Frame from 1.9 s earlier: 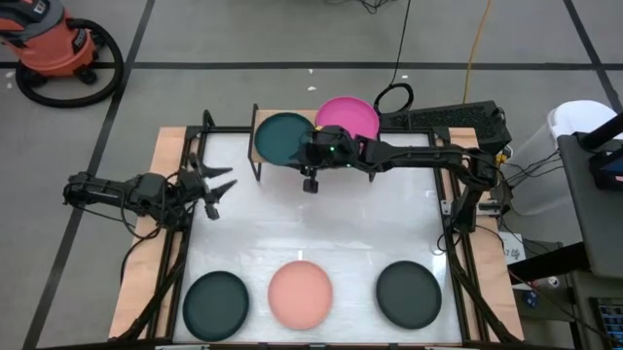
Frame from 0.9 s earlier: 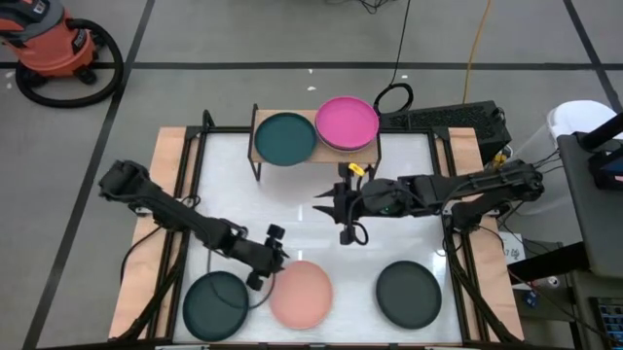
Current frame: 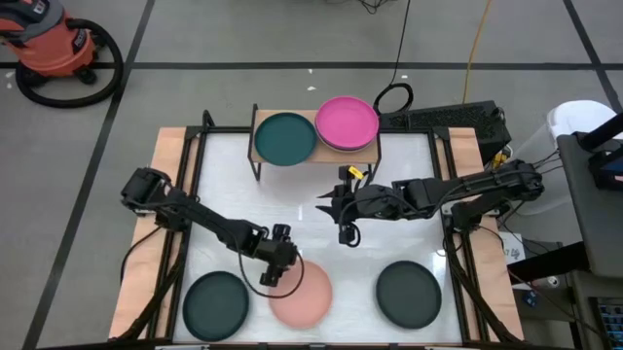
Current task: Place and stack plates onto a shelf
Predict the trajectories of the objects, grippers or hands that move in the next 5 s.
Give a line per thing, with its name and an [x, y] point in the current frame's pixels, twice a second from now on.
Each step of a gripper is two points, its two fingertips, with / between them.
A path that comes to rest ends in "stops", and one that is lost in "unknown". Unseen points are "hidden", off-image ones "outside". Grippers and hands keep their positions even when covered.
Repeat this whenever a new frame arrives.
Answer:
peach plate: [300, 295] [298, 289] [291, 271] [285, 218] [282, 152] [282, 146] [283, 140] stops
robot's left gripper: [293, 252]/[288, 269] [293, 252]/[291, 264] [294, 253]/[294, 254] [277, 188]/[277, 189] [263, 116]/[264, 116] [262, 110]/[264, 111] [252, 99]/[259, 105] [241, 121]/[244, 133] [259, 171]/[258, 184] [262, 179]/[262, 191] [262, 182]/[262, 194]
robot's right gripper: [317, 205]/[317, 198] [317, 205]/[317, 198] [316, 205]/[317, 197] [316, 205]/[316, 198] [315, 203]/[315, 196] [318, 205]/[318, 197] [326, 210]/[326, 203] [374, 249]/[372, 243] [394, 262]/[391, 256] [386, 270]/[384, 264] [391, 274]/[389, 268]

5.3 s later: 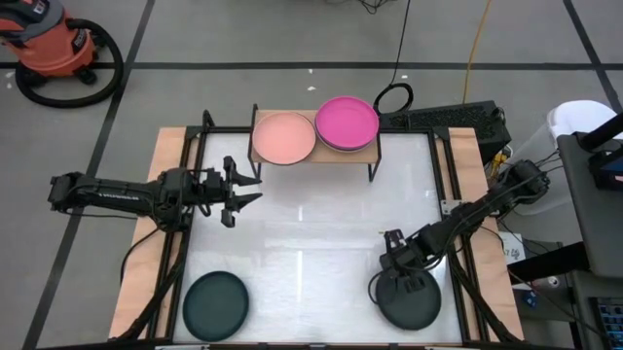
dark grey plate: [409, 296] [358, 256] [320, 190] [282, 124] [282, 132] stops
dark green plate: [215, 305] [215, 305] [215, 305] [215, 305] [215, 305] [215, 305] [216, 305] [216, 305] [225, 298] [260, 204] [275, 159]
robot's left gripper: [262, 182]/[262, 194] [262, 181]/[262, 193] [256, 177]/[257, 190] [252, 177]/[253, 189] [252, 177]/[253, 189] [255, 196]/[255, 207] [237, 249]/[234, 259] [233, 264]/[230, 274] [233, 270]/[232, 272] [254, 187]/[254, 188] [258, 110]/[258, 110]
robot's right gripper: [394, 269]/[392, 265] [364, 230]/[364, 230] [353, 130]/[353, 130] [309, 107]/[309, 107] [307, 110]/[308, 109] [310, 116]/[318, 104] [330, 144]/[335, 129] [334, 158]/[338, 143] [334, 159]/[338, 144] [337, 163]/[341, 148] [340, 166]/[344, 151]

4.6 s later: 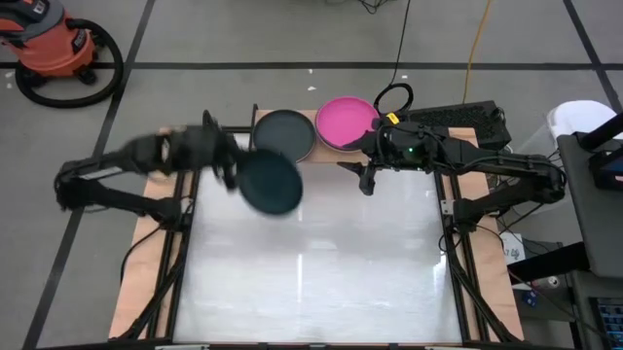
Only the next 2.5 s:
dark green plate: [269, 181] [277, 153] [283, 132] stops
robot's left gripper: [252, 156]/[252, 156] [257, 108]/[258, 108] [257, 96]/[265, 103] [230, 107]/[232, 114] [221, 160]/[221, 160] [225, 175]/[225, 175]
robot's right gripper: [338, 163]/[342, 148] [341, 169]/[344, 154] [342, 167]/[346, 152] [366, 171]/[368, 157] [382, 179]/[383, 179] [391, 185]/[391, 185]

